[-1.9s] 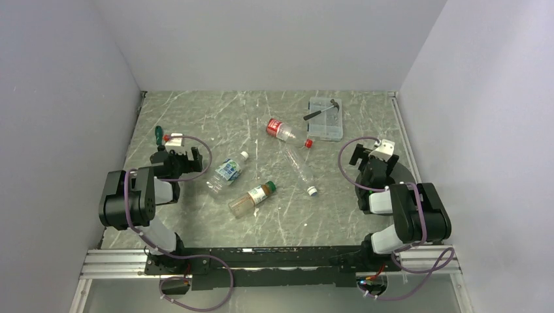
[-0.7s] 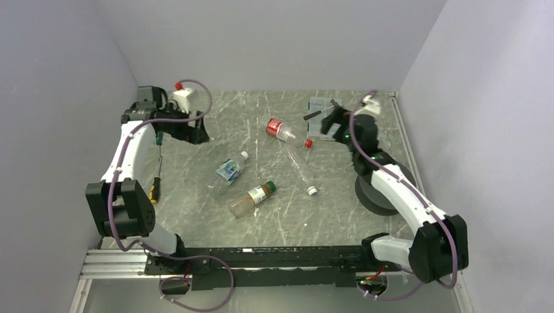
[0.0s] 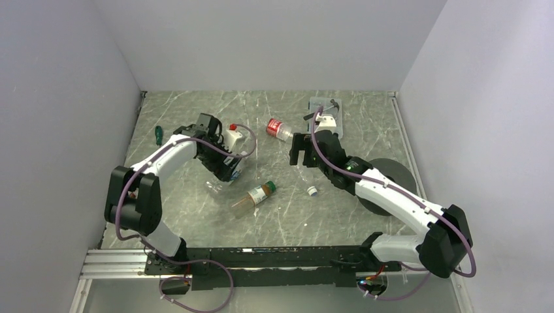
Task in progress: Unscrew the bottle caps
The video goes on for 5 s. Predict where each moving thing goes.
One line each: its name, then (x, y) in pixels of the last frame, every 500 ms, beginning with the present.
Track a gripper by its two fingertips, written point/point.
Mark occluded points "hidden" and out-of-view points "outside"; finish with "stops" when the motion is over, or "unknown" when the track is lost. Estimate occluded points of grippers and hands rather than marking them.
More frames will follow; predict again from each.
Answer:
clear water bottle with blue label: (227, 173) (230, 170) (235, 139) (239, 135) stops
white and blue bottle cap: (244, 155) (247, 153) (253, 118) hidden hidden hidden hidden hidden hidden hidden hidden
robot's left gripper: (214, 166)/(229, 180) (219, 172)/(227, 181) (225, 135)/(233, 147) (234, 143)/(242, 156) (236, 136)/(244, 149) (237, 137)/(247, 152) (243, 139)/(250, 151) (242, 137)/(250, 149) (241, 135)/(250, 146) stops
robot's right gripper: (291, 152)/(316, 151) (292, 152)/(316, 153) (273, 129)/(297, 131) (258, 116)/(278, 117) (252, 114)/(266, 115) (252, 109)/(258, 110) (243, 119)/(249, 118) (238, 109)/(252, 109) (239, 113)/(253, 113) (240, 112)/(249, 112) (239, 111)/(247, 110)

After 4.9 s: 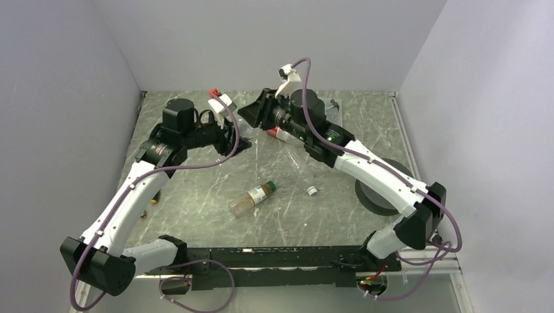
robot's left gripper: (242, 133)/(251, 144) (250, 137)/(255, 150) (249, 134)/(254, 147) (243, 127)/(251, 139) (243, 128)/(251, 140) (245, 129)/(252, 142) (253, 139)/(254, 153) (248, 130)/(253, 145) (243, 126)/(250, 140) (248, 133)/(252, 147) (252, 147)/(252, 162)
robot's right gripper: (239, 111)/(247, 110) (242, 117)/(247, 113) (240, 116)/(257, 104) (241, 108)/(257, 104) (241, 104)/(247, 103) (240, 105)/(246, 103) (241, 115)/(244, 109) (239, 107)/(256, 99) (239, 107)/(246, 105) (237, 114)/(242, 109) (232, 129)/(238, 113)

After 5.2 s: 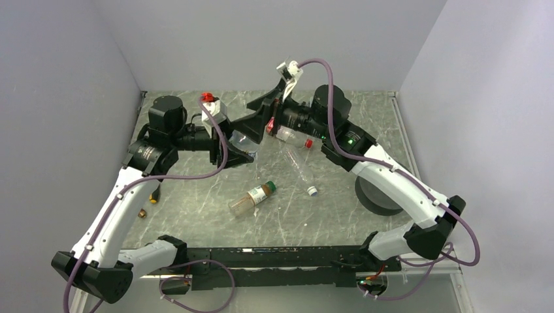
clear water bottle with blue label: (242, 145) (237, 141) (233, 137) (231, 137) (232, 137) (233, 136) (235, 136) (235, 132) (232, 130) (234, 131) (242, 142)
robot's left gripper: (252, 143)/(253, 159) (241, 132)/(249, 145) (239, 134)/(247, 147) (237, 132)/(246, 145) (237, 132)/(246, 144) (246, 136)/(252, 149) (250, 137)/(253, 152) (240, 127)/(248, 141) (237, 124)/(246, 138) (240, 126)/(248, 140) (253, 143)/(252, 157)
robot's right gripper: (231, 123)/(247, 105) (232, 101)/(256, 95) (223, 103)/(246, 99) (234, 110)/(252, 108) (237, 108)/(245, 107) (237, 111)/(243, 107) (232, 122)/(245, 106) (237, 108)/(252, 103) (236, 107)/(245, 104) (235, 107)/(242, 104) (243, 122)/(243, 114)

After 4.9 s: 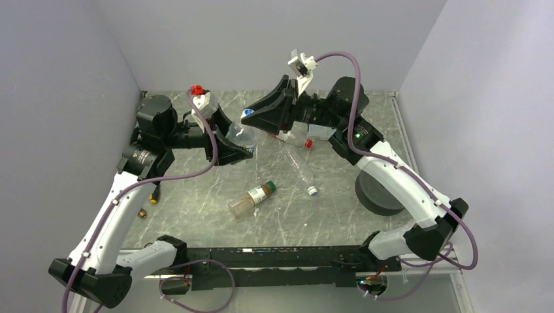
clear water bottle with blue label: (241, 142) (243, 143) (230, 127) (231, 126) (239, 134) (243, 146) (238, 138) (232, 129) (234, 126) (240, 128) (245, 139)
robot's left gripper: (251, 139)/(252, 154) (252, 140)/(253, 155) (237, 121)/(245, 136) (236, 121)/(245, 135) (246, 130)/(252, 144) (255, 147)/(252, 162) (249, 133)/(252, 149) (238, 121)/(246, 137) (237, 120)/(246, 136) (249, 124)/(254, 138) (257, 139)/(253, 153)
robot's right gripper: (242, 119)/(243, 112) (240, 122)/(247, 102) (230, 102)/(249, 94) (230, 99)/(238, 96) (235, 106)/(241, 101) (240, 126)/(239, 117) (234, 115)/(250, 98) (230, 102)/(248, 96) (232, 100)/(240, 98) (234, 96)/(241, 92) (240, 114)/(238, 105)

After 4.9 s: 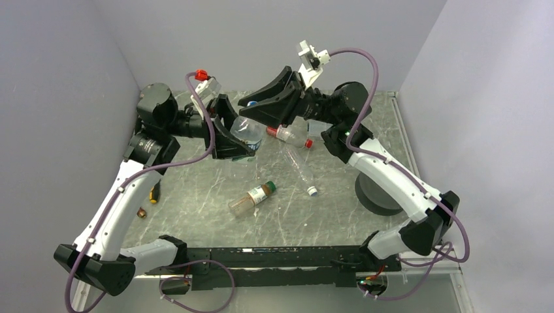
clear water bottle with blue label: (245, 139) (244, 135) (240, 127) (238, 124) (237, 124) (240, 141) (237, 132) (233, 122) (231, 120) (237, 127) (243, 139)
white and blue bottle cap: (252, 104) hidden hidden hidden hidden (248, 108) (245, 102) (242, 96) hidden (248, 100) (250, 106)
robot's left gripper: (257, 137)/(254, 151) (257, 139)/(253, 153) (247, 124)/(253, 139) (243, 120)/(250, 135) (244, 121)/(250, 136) (254, 140)/(250, 155) (256, 137)/(254, 152) (240, 116)/(248, 132) (236, 115)/(245, 130) (241, 119)/(248, 134) (255, 138)/(253, 153)
robot's right gripper: (239, 111)/(238, 103) (236, 114)/(242, 91) (237, 91)/(262, 82) (240, 98)/(249, 95) (236, 98)/(244, 95) (235, 116)/(235, 106) (233, 125)/(241, 99) (226, 100)/(252, 89) (232, 95)/(243, 92) (234, 98)/(241, 94) (241, 115)/(241, 106)

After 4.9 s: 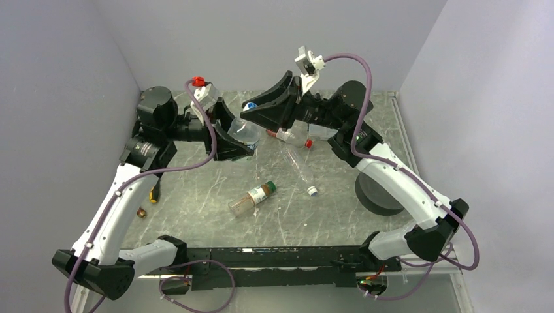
clear water bottle with blue label: (243, 139) (242, 133) (235, 123) (234, 123) (234, 123) (235, 125) (237, 132) (237, 138) stops
white and blue bottle cap: (250, 106) hidden hidden hidden hidden hidden hidden hidden hidden hidden (330, 179)
robot's left gripper: (255, 137)/(254, 152) (252, 131)/(254, 146) (240, 117)/(247, 133) (238, 118)/(246, 134) (238, 118)/(246, 134) (238, 118)/(246, 134) (243, 129)/(249, 145) (243, 134)/(248, 151) stops
robot's right gripper: (240, 114)/(242, 106) (240, 108)/(255, 89) (226, 93)/(251, 82) (228, 94)/(242, 89) (230, 94)/(240, 91) (230, 94)/(238, 91) (275, 81)/(282, 78) (311, 154)/(319, 155) (324, 167)/(331, 169) (329, 176)/(335, 178) (324, 171)/(341, 178)

